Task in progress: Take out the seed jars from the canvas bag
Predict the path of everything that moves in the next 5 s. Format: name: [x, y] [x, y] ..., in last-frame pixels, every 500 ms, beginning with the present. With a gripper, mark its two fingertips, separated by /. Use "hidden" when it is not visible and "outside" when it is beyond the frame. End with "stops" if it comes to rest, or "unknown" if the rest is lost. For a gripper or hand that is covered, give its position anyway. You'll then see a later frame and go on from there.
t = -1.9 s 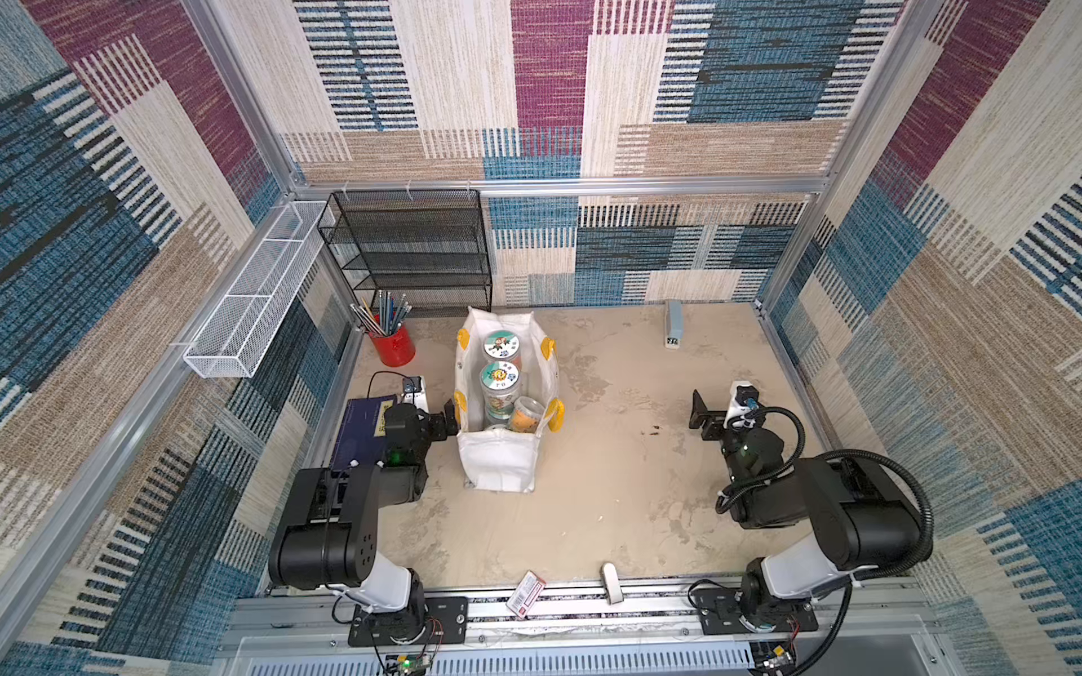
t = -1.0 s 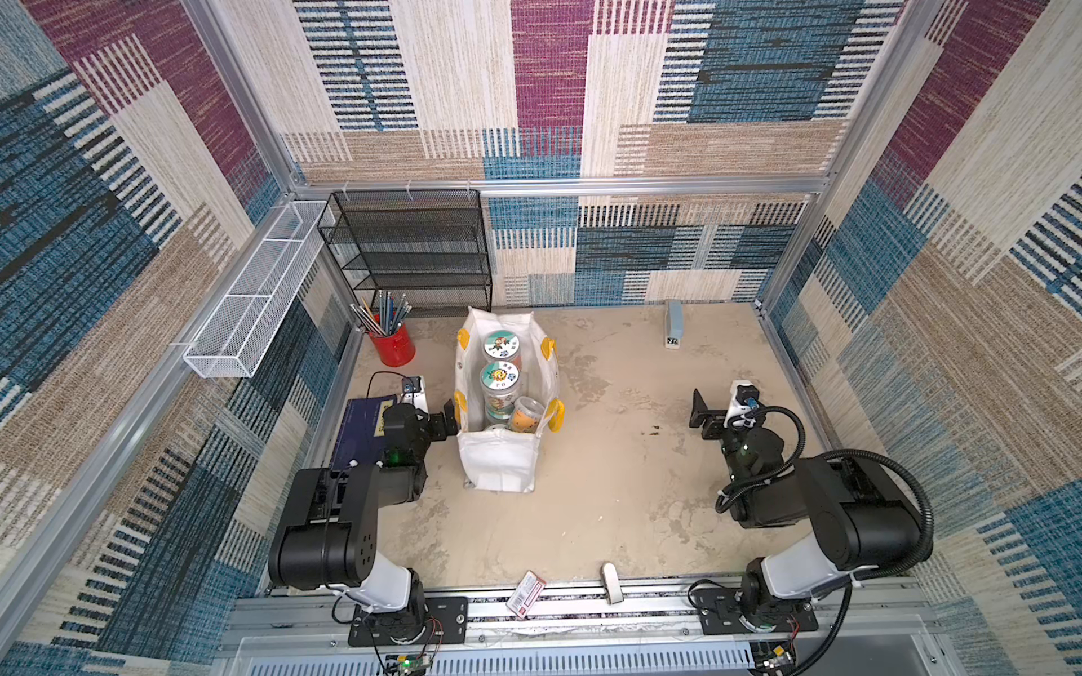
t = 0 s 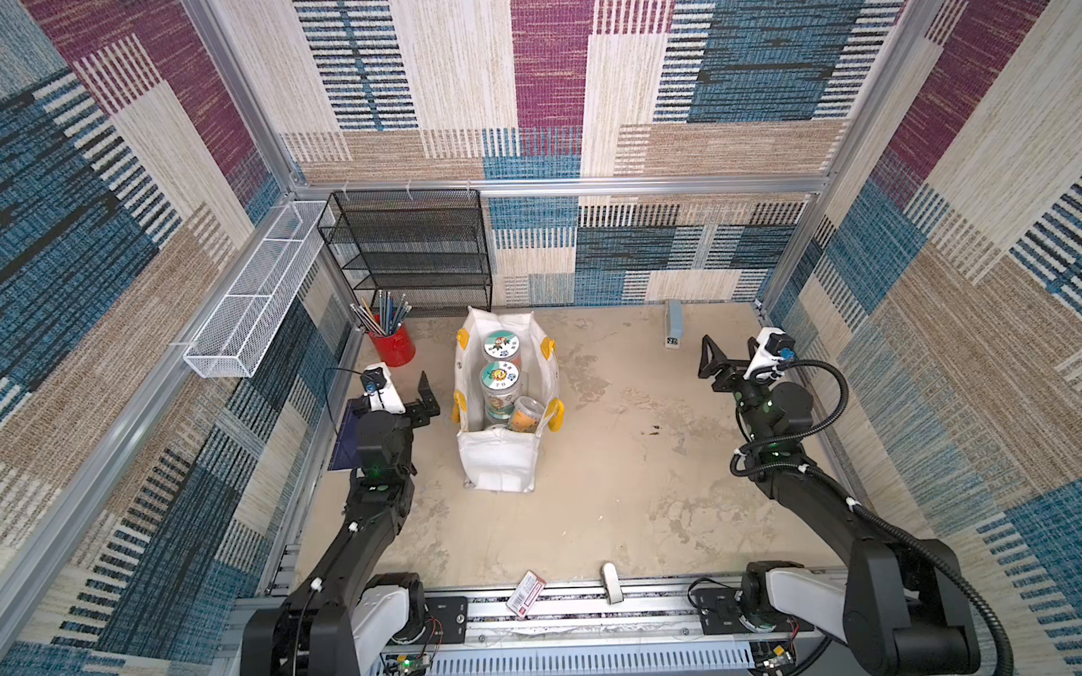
jar of red seeds with picture lid: [502, 353] [502, 353] [502, 353] [502, 353] [502, 353] [502, 353] [501, 355] [500, 355] [500, 355] [503, 337] [513, 315]
robot's left gripper: [377, 385]/[423, 375] [402, 352]/[437, 342] [441, 387]/[466, 379] [453, 374]/[469, 368] [460, 377]/[461, 376] stops
robot's right gripper: [705, 338]/[747, 340] [630, 360]/[657, 353] [613, 395]/[639, 387] [611, 393]/[636, 387] [527, 356]/[557, 339] [480, 350]/[517, 334] [487, 354]/[526, 340] [484, 354]/[522, 341] [486, 350]/[518, 340] [490, 339]/[524, 328] [497, 318]/[533, 306]

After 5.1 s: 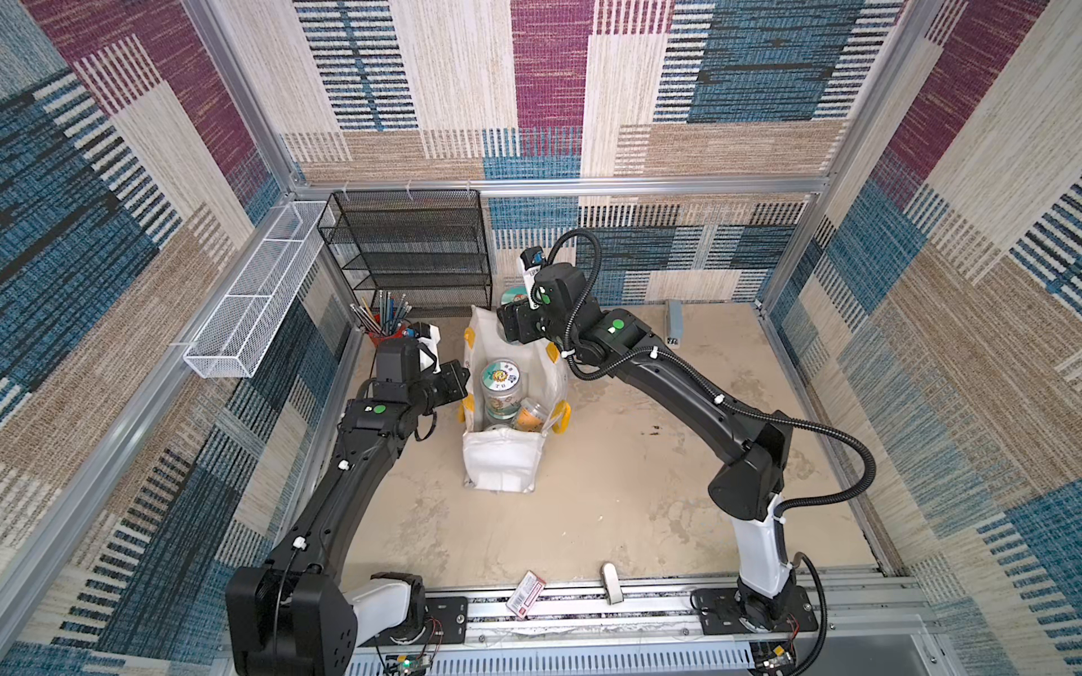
jar of red seeds with picture lid: [516, 311] [619, 299] [671, 358] [668, 394] [668, 397] [668, 397] hidden hidden [668, 397] stops
robot's right gripper: [499, 311]/[536, 300] [602, 292]/[645, 288] [656, 352]/[695, 355] [657, 385]/[692, 391] [652, 386]/[689, 393] [657, 359]/[699, 368] [556, 350]/[594, 332] [491, 374]/[526, 352] [483, 386]/[517, 364] [481, 394]/[516, 372] [489, 385]/[520, 366]

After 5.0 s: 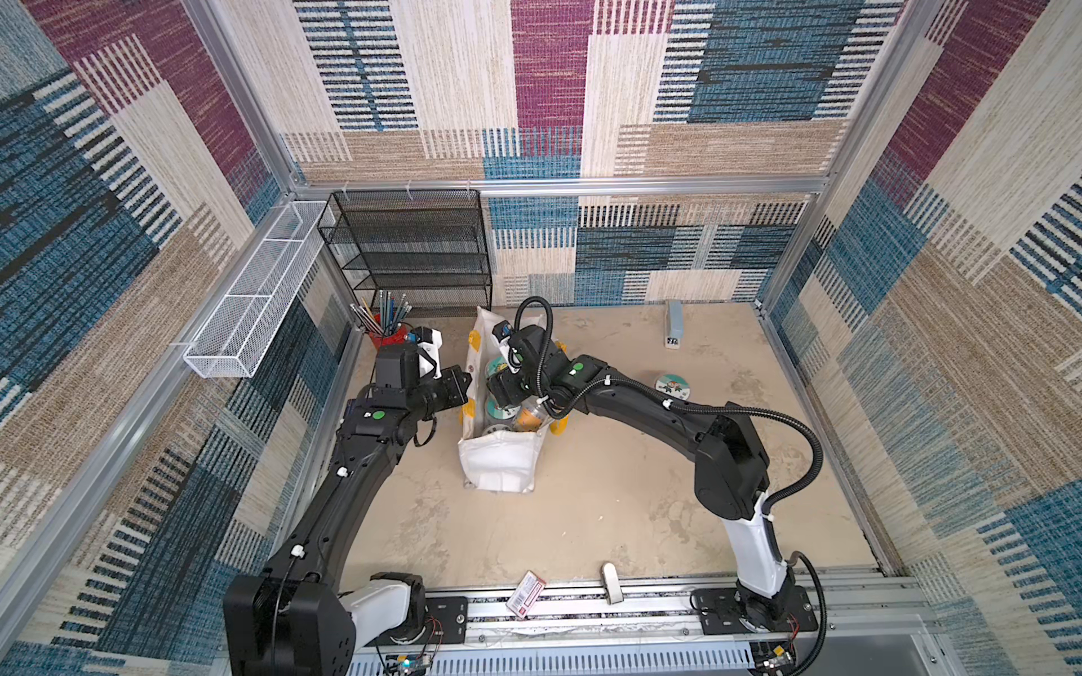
white canvas bag with yellow handles: [511, 401] [511, 401] [511, 401] [511, 401] [511, 401] [511, 401] [517, 399] [527, 400] [534, 415] [537, 422] [539, 422]
jar of dark seeds with sunflower lid: [504, 385] [516, 350] [578, 334] [620, 354] [614, 387] [612, 399] [612, 401] hidden hidden [615, 401] [615, 401]
jar of pale seeds with picture lid: hidden [502, 377] [502, 377] [502, 377] [502, 377] [502, 377] [507, 378] [517, 379] [533, 389] [539, 393] [539, 396]
small clear jar of orange seeds: [529, 414] [529, 414] [529, 414] [529, 414] [529, 414] [529, 414] [533, 417] [539, 421] [541, 441] stops
jar of reddish seeds with teal picture lid: [502, 409] [502, 409] [502, 409] [502, 409] [502, 409] [502, 409] [505, 409] [512, 409] [519, 420] stops
robot's left gripper: [470, 378]/[471, 378] [470, 378]/[471, 378] [469, 378]/[470, 378] [469, 379]/[470, 378] [469, 379]/[470, 379] [469, 379]/[470, 379] [471, 376]/[472, 376] [496, 376]/[497, 376] [502, 388]/[503, 388] stops
robot's right gripper: [489, 385]/[520, 366] [499, 356]/[534, 337] [552, 331]/[593, 315] [604, 360]/[643, 350] [601, 391]/[636, 385] [594, 396]/[632, 391] [587, 343]/[625, 331] [527, 411]/[553, 387] [528, 446]/[559, 421] [522, 424]/[560, 411] [521, 401]/[561, 397]

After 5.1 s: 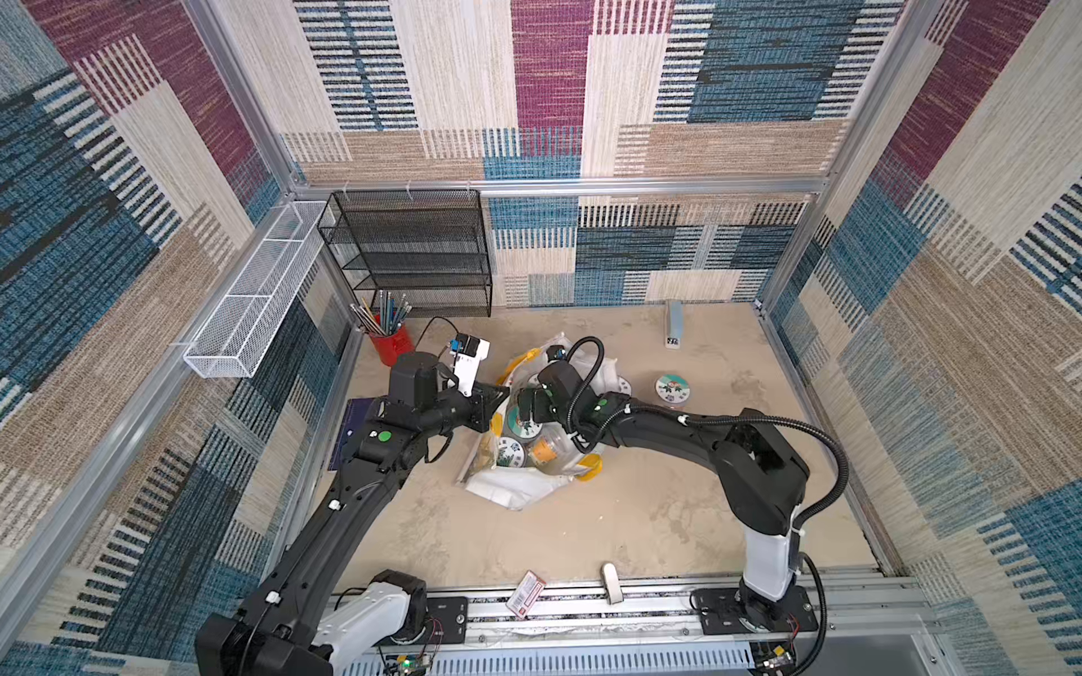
jar of pale seeds with picture lid: [539, 397] [538, 397] [535, 399] [540, 387] [538, 377] [547, 365] [586, 367] [640, 383] [659, 447] stops
robot's left gripper: [508, 391]/[509, 391] [506, 391]/[507, 391] [505, 392]/[506, 392] [506, 389]/[507, 389] [501, 381]/[502, 381] [496, 375]/[497, 375] [489, 373]/[490, 373] [484, 376]/[485, 376] [484, 376]/[485, 376] [484, 375]/[486, 375] [497, 372]/[498, 372]
robot's right gripper: [519, 398]/[558, 395] [520, 391]/[559, 391] [516, 392]/[548, 392] [523, 385]/[556, 384] [521, 375]/[555, 373] [531, 366]/[565, 362] [568, 356]/[606, 348] [627, 383]/[668, 380] [646, 444]/[685, 445] [634, 442]/[680, 444] [614, 390]/[648, 383]

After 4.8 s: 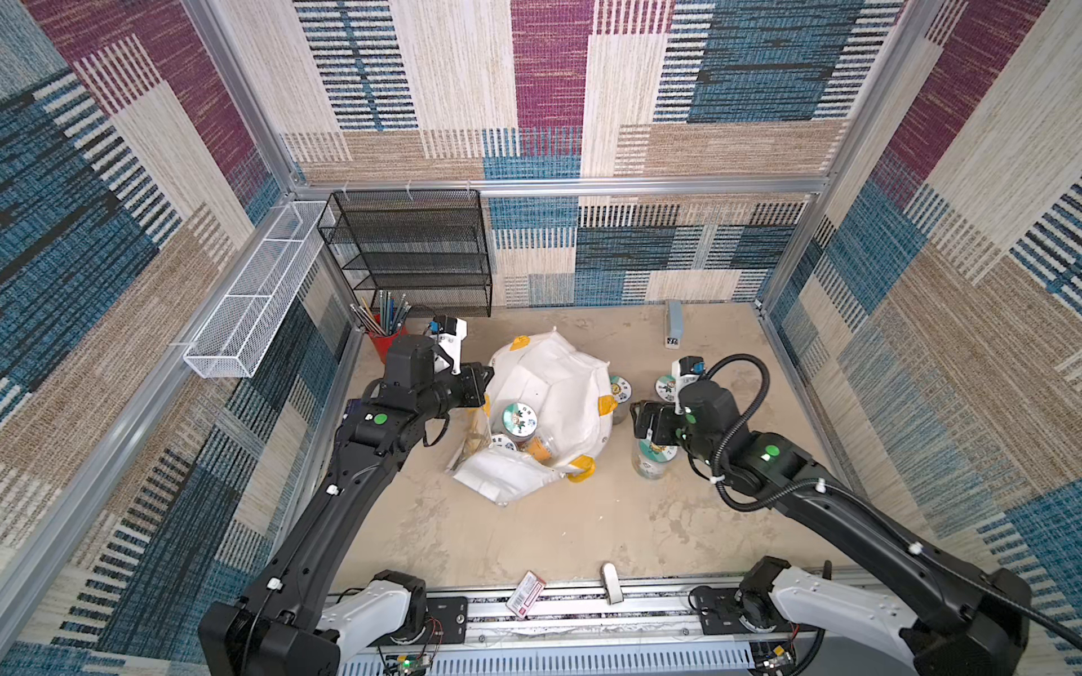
white canvas bag with yellow handles: [536, 416] [535, 428] [535, 436] [535, 438] [534, 437] [533, 435] [533, 436] [532, 438] [531, 436] stops
small clear jar of orange seeds: [539, 450] [539, 460] [539, 465] [539, 467] [539, 467] [538, 466] [539, 468] [539, 465] [540, 460] [544, 446] [567, 426]
robot's left gripper: [491, 371]/[492, 371] [507, 372]/[508, 372] [516, 378]/[517, 378] [519, 378]/[519, 378] [519, 377]/[520, 378] [519, 378]/[520, 378] [518, 379]/[519, 379] [517, 379]/[518, 380] [517, 379]/[518, 380] [516, 378]/[517, 378] [510, 372]/[511, 373]
robot's right gripper: [631, 407]/[676, 409] [552, 436]/[579, 418] [530, 447]/[567, 437] [539, 458]/[572, 452] [537, 463]/[559, 459] [539, 461]/[549, 459] [540, 453]/[548, 451] [542, 459]/[560, 454] [542, 461]/[549, 459] [546, 449]/[551, 447] [571, 433]/[577, 430]

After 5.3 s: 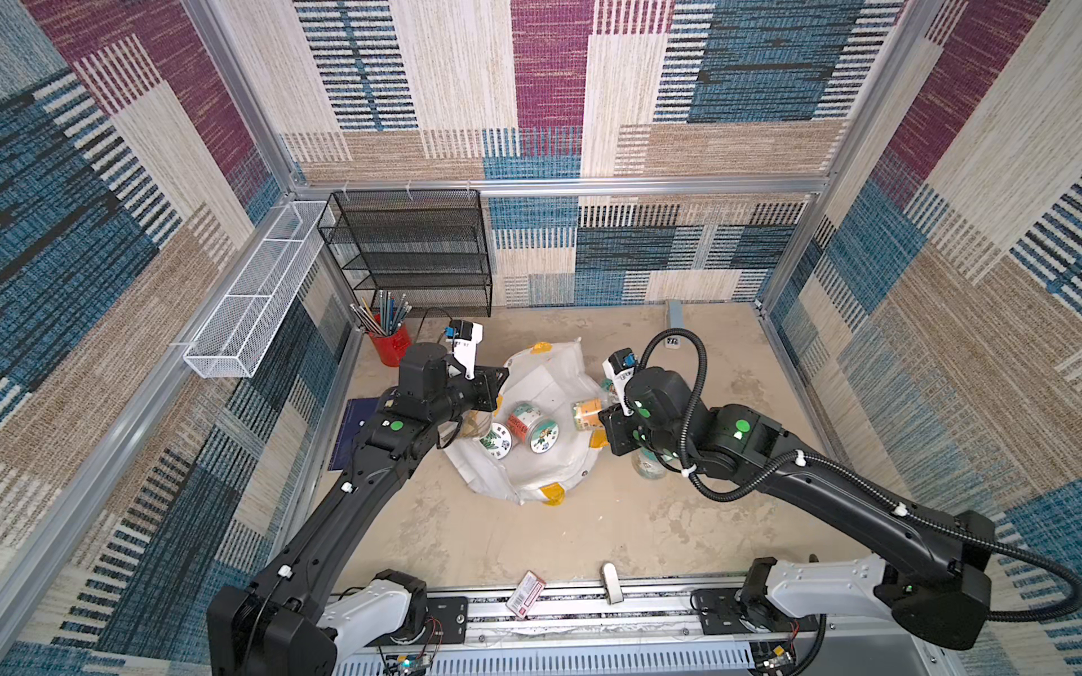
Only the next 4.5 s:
small clear jar of orange seeds: [590, 412] hidden hidden hidden [697, 440] [697, 441] [698, 441] hidden hidden hidden
robot's right gripper: [599, 416]/[606, 414] [651, 401]/[660, 399] [685, 411]/[695, 409] [686, 425]/[695, 422] [688, 443]/[698, 439] [675, 421]/[698, 416] [610, 379]/[633, 371] [535, 429]/[563, 407] [517, 425]/[552, 407] [523, 426]/[560, 413]

